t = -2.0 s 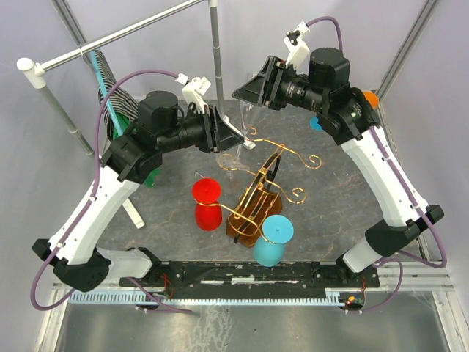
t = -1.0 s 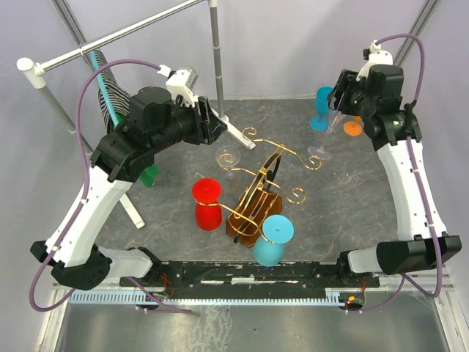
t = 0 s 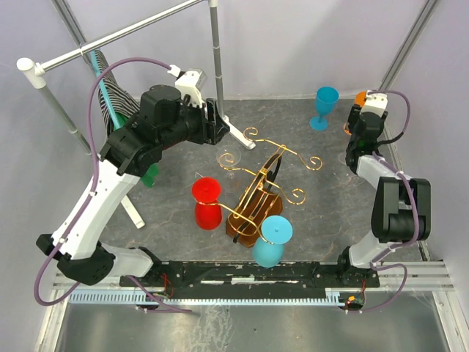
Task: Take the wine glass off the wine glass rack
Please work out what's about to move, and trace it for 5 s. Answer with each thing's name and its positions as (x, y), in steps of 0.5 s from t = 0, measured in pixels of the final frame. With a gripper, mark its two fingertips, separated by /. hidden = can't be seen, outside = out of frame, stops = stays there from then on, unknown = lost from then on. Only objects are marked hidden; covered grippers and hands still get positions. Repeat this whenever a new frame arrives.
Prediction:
robot's left gripper: (212, 124)/(228, 128) (214, 126)/(230, 130) (214, 126)/(231, 129) (214, 127)/(231, 131) (212, 128)/(230, 132) (207, 125)/(223, 128) (205, 140)/(220, 141) (204, 146)/(213, 144) (213, 149)/(220, 146) (217, 153)/(223, 150) (220, 151)/(224, 149)
robot's right gripper: (359, 116)/(375, 120) (365, 109)/(380, 114) (365, 111)/(380, 116) (358, 113)/(379, 119) (362, 112)/(387, 119) (361, 95)/(385, 100) (347, 125)/(369, 129) (347, 132)/(370, 136) (349, 134)/(372, 137) stops

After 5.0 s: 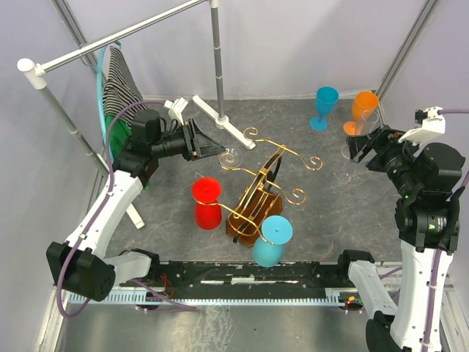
clear wine glass: (231, 174) (232, 174) (232, 175) (231, 174) (226, 174) (220, 174) (227, 172) (234, 154) (236, 135) (239, 135) (244, 128)
light blue wine glass: (273, 241) (273, 241) (273, 241) (273, 240) (274, 239) (278, 232) stops
striped and green garment on teal hanger: (122, 114) (122, 117) (125, 119) (127, 120) (125, 119) (124, 119) (124, 119) (121, 118) (120, 122) (111, 120) (107, 120)
robot's left gripper: (220, 151)/(224, 149) (224, 151)/(227, 150) (231, 152)/(234, 151) (230, 152)/(230, 152) (220, 150)/(220, 150) (216, 155)/(216, 155) (227, 154)/(227, 154) (237, 136)/(237, 136) (234, 122)/(234, 122) (240, 139)/(240, 139) (246, 135)/(246, 135)
robot's right gripper: (349, 136)/(372, 140) (337, 140)/(356, 144) (325, 152)/(341, 153) (325, 153)/(341, 154) (325, 154)/(341, 154) (325, 154)/(341, 155) (324, 153)/(340, 154) (322, 154)/(338, 156) (312, 147)/(325, 152) (275, 118)/(277, 139) (270, 105)/(267, 131)

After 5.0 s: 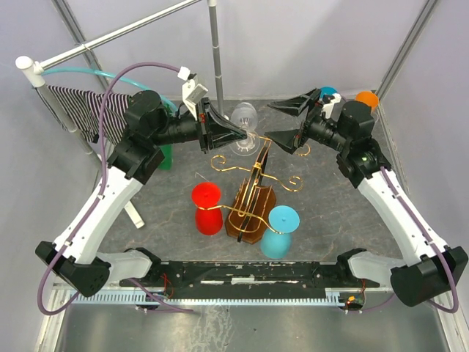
clear wine glass: (244, 127) (247, 124) (249, 125) (248, 124) (248, 122) (251, 118) (275, 101) (299, 88) (315, 99) (324, 111) (321, 122)
striped and green garment on teal hanger: (106, 120) (106, 121) (106, 119) (108, 119) (110, 118) (113, 118) (116, 119) (119, 120) (122, 121) stops
robot's left gripper: (246, 134)/(246, 134) (247, 134)/(247, 134) (249, 134)/(249, 134) (249, 134)/(249, 134) (249, 133)/(249, 133) (244, 122)/(248, 147) (223, 120)/(232, 150) (211, 123)/(222, 153) (211, 125)/(224, 153) stops
robot's right gripper: (270, 105)/(267, 131) (254, 105)/(252, 132) (249, 102)/(246, 127) (245, 101)/(242, 123) (245, 96)/(240, 119) (243, 96)/(238, 119) (262, 78)/(261, 99) (298, 61)/(310, 73) (313, 91)/(333, 95) (318, 101)/(338, 104) (311, 115)/(330, 117)

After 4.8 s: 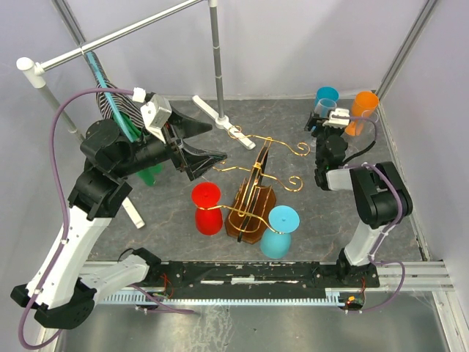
clear wine glass: (322, 120) (318, 126) (317, 129) (317, 130) (323, 128) (334, 105) (300, 122) (270, 135) (268, 134) (255, 128) (241, 125)
robot's left gripper: (213, 127)/(226, 153) (213, 127)/(227, 153) (214, 129)/(228, 153) (214, 129)/(227, 154) (213, 128)/(228, 151) (212, 129)/(227, 147) (218, 110)/(235, 118) (229, 101)/(248, 103) (221, 102)/(242, 101) (227, 105)/(247, 105) (240, 105)/(259, 106)
robot's right gripper: (314, 111)/(333, 113) (309, 121)/(327, 123) (307, 122)/(326, 123) (306, 133)/(325, 132) (313, 120)/(333, 120) (327, 90)/(351, 88) (286, 115)/(301, 99) (247, 135)/(259, 119) (248, 133)/(261, 115) (238, 131)/(251, 113) (225, 135)/(238, 118)

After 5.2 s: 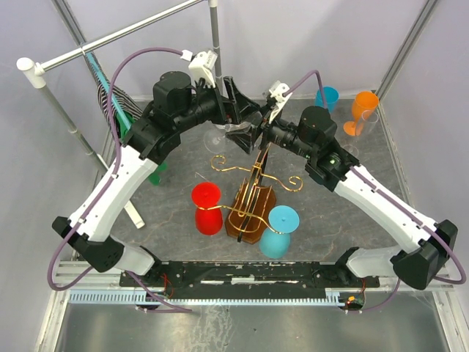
clear wine glass: (238, 125) (271, 111) (307, 104) (327, 109) (324, 120) (321, 128) (320, 132) stops
robot's left gripper: (239, 105)/(258, 106) (211, 93)/(234, 93) (204, 103)/(228, 102) (203, 112)/(227, 112) (210, 113)/(234, 114) (211, 113)/(235, 114) (212, 115)/(236, 117) (212, 118)/(236, 120) (203, 120)/(227, 122) (200, 129)/(224, 130) (198, 132)/(222, 134)
robot's right gripper: (228, 132)/(242, 115) (259, 113)/(278, 98) (309, 86)/(332, 80) (318, 108)/(338, 106) (314, 117)/(333, 117) (313, 122)/(331, 122) (313, 127)/(331, 126) (315, 121)/(338, 119) (318, 119)/(344, 116) (306, 169)/(320, 172) (296, 207)/(303, 213)

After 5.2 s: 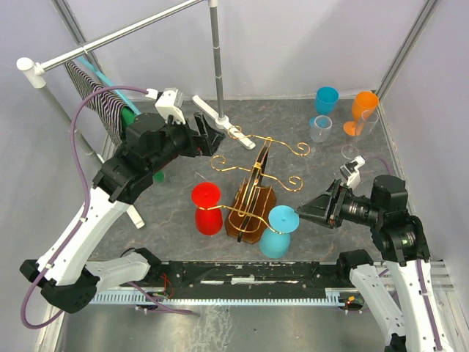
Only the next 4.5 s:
gold wire rack with wooden base: (254, 191) (254, 191) (254, 191) (253, 191) (252, 188) (251, 183) (250, 177) (242, 166) (239, 162) (240, 162)
red wine glass: (207, 209) (207, 209) (207, 209) (207, 208) (207, 207) (209, 204) (211, 201) (210, 192) stops
light blue wine glass: (278, 232) (278, 232) (278, 232) (276, 228) (279, 221) (283, 212) (286, 202) (284, 181) stops
robot's right gripper: (296, 208)/(299, 213) (294, 212)/(296, 216) (292, 213)/(294, 216) (287, 215)/(287, 215) (288, 211)/(288, 211) (293, 200)/(293, 200) (296, 191)/(296, 191) (290, 169)/(290, 169) (299, 167)/(299, 167) (295, 172)/(295, 172)

